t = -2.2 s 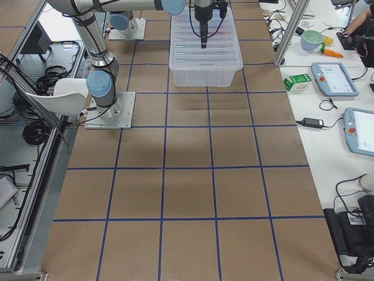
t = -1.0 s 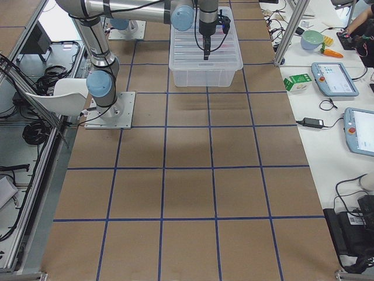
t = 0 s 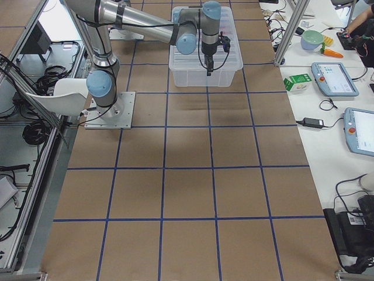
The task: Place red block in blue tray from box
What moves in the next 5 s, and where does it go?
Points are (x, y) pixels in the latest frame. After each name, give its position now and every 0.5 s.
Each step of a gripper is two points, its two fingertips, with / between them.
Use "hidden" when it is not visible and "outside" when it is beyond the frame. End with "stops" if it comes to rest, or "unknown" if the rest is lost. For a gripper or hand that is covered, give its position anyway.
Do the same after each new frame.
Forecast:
clear plastic box lid: (205, 37) (205, 37) (205, 42) (206, 47) (206, 52) (206, 57) (205, 60) (205, 64) stops
gripper: (209, 76)/(209, 71) (210, 78)/(210, 74) (212, 85)/(212, 80) (214, 92)/(214, 87) (214, 98)/(215, 93) (214, 103)/(215, 98) (214, 108)/(215, 103) (213, 111)/(215, 106) (210, 96)/(212, 92) (207, 82)/(208, 78) (205, 70)/(207, 66)

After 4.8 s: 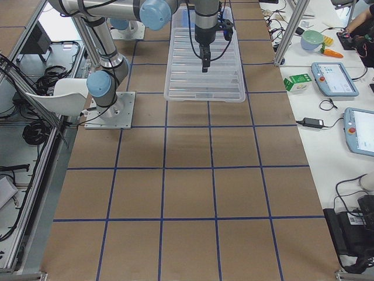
gripper: (205, 72)/(206, 68) (207, 65)/(208, 61) (210, 57)/(211, 54) (213, 50)/(213, 47) (212, 50)/(213, 46) (212, 49)/(213, 46) (212, 57)/(213, 53) (213, 72)/(215, 68) (212, 89)/(215, 85) (209, 108)/(212, 105) (206, 118)/(208, 115)

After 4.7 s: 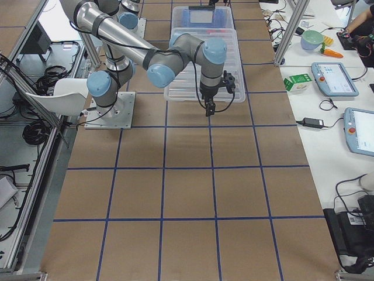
clear plastic box lid: (205, 64) (205, 64) (205, 64) (205, 60) (205, 56) (205, 49) (206, 42) (205, 39) stops
gripper: (208, 116)/(211, 113) (204, 119)/(207, 116) (200, 121)/(203, 118) (201, 115)/(204, 112) (202, 109)/(205, 106) (203, 100)/(206, 97) (205, 91)/(207, 88) (206, 87)/(208, 84) (208, 82)/(210, 79) (209, 70)/(210, 66) (209, 57)/(210, 54)

